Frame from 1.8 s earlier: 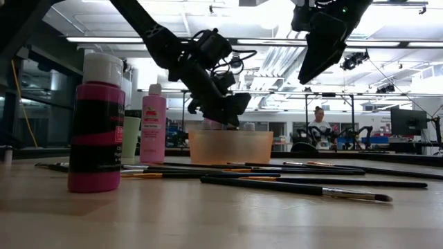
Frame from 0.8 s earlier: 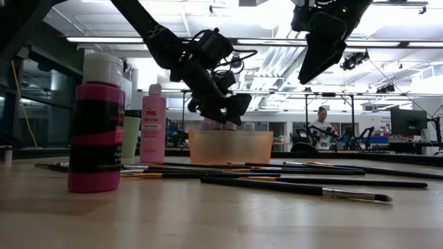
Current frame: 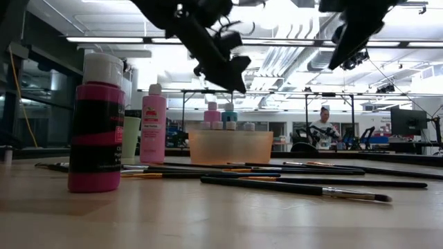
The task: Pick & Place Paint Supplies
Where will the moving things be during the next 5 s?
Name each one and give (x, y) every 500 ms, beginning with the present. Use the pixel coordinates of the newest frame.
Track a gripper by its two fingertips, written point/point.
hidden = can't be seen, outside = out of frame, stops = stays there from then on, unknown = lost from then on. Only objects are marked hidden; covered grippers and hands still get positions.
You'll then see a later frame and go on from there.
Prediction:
yellow paint bottle: hidden hidden hidden hidden hidden hidden (412, 98) (280, 89) (252, 112) (249, 124) (246, 136)
robot's left gripper: (231, 89)/(242, 91) (199, 72)/(206, 69) (171, 68)/(174, 61) (166, 60)/(169, 51) (167, 57)/(170, 49) (167, 56)/(171, 47) (167, 55)/(170, 47) (168, 53)/(171, 45) (169, 49)/(172, 42) stops
robot's right gripper: (335, 62)/(330, 69) (420, 27)/(390, 47) outside outside outside outside (401, 59)/(386, 68) (276, 69)/(278, 72) (250, 95)/(254, 97) (244, 120)/(248, 121) (244, 122)/(249, 123)

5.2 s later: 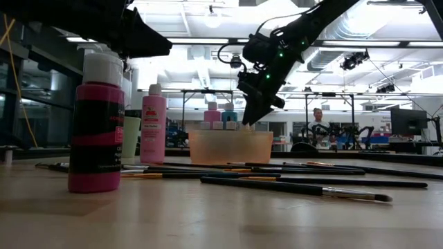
robot's right gripper: (244, 124)/(248, 124) (245, 123)/(250, 124) (245, 123)/(252, 124) (261, 104)/(268, 107) (328, 64)/(333, 73) (402, 35)/(409, 48) outside outside outside outside outside

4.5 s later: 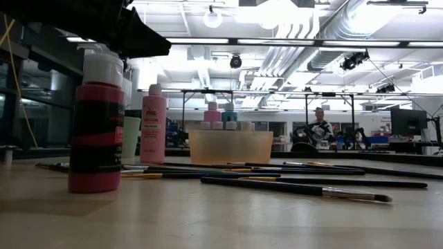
red paint bottle: hidden hidden hidden hidden hidden hidden hidden (224, 100) (217, 109) (211, 119) (212, 132)
robot's right gripper: outside outside outside outside outside (307, 39)/(309, 46) (264, 76)/(266, 79) (233, 85)/(233, 87) (237, 96)/(233, 96) (222, 105)/(215, 102) (221, 120)/(213, 117)

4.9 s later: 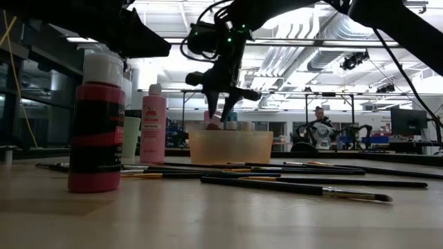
red paint bottle: (212, 131) (211, 138) (208, 140) stops
robot's left gripper: (169, 51)/(171, 44) (169, 50)/(171, 44) (169, 50)/(171, 44) (169, 50)/(171, 44) (168, 54)/(170, 47) (159, 64)/(154, 55) (101, 83)/(74, 65) (48, 117)/outside outside outside outside
robot's right gripper: (222, 120)/(214, 118) (224, 122)/(213, 118) (217, 120)/(209, 117) (216, 116)/(209, 113) (253, 79)/(250, 79) (292, 53)/(288, 60) (313, 70)/(306, 77) (312, 62)/(305, 67) (311, 60)/(304, 66) (308, 58)/(302, 64) (308, 57)/(302, 63)

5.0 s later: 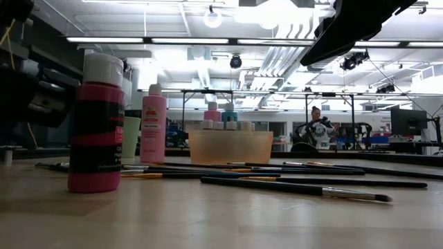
teal paint bottle with black label: hidden (1, 77) (61, 78) (147, 63) (186, 63) (203, 62) (204, 61) (204, 60) (206, 67) (221, 71) (226, 97)
robot's left gripper: outside outside (90, 84)/(63, 83) (169, 72)/(161, 77) (215, 71)/(214, 72) (215, 72)/(214, 71) (217, 69)/(216, 69) (218, 69)/(217, 68) (214, 73)/(212, 72) (188, 72)/(187, 74) (184, 87)/(184, 90)
robot's right gripper: (308, 57)/(302, 63) (306, 55)/(301, 62) (296, 39)/(291, 47) (274, 6)/(268, 18) (221, 12)/(221, 19) (199, 28)/(202, 35) (197, 27)/(199, 33) (198, 31)/(198, 34) (198, 36)/(200, 40) (216, 51)/(221, 53) (222, 80)/(228, 82)

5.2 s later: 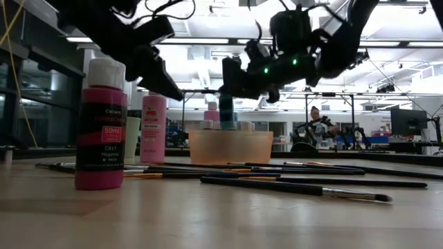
teal paint bottle with black label: (226, 110) (225, 129) (224, 137) (223, 139) stops
robot's left gripper: (183, 94)/(183, 96) (184, 100)/(183, 100) (184, 99)/(184, 99) (184, 99)/(184, 99) (183, 95)/(183, 94) (144, 101)/(128, 91) (114, 110)/(86, 102) (121, 112)/(94, 102) (117, 110)/(78, 90) (117, 109)/(78, 90) (121, 108)/(83, 89)
robot's right gripper: (221, 91)/(226, 93) (220, 111)/(225, 113) (218, 119)/(223, 121) (216, 119)/(224, 121) (218, 105)/(227, 107) (255, 80)/(260, 83) (299, 52)/(300, 56) (314, 35)/(314, 41) (317, 45)/(317, 50) (325, 58)/(321, 69) (322, 58)/(310, 72)

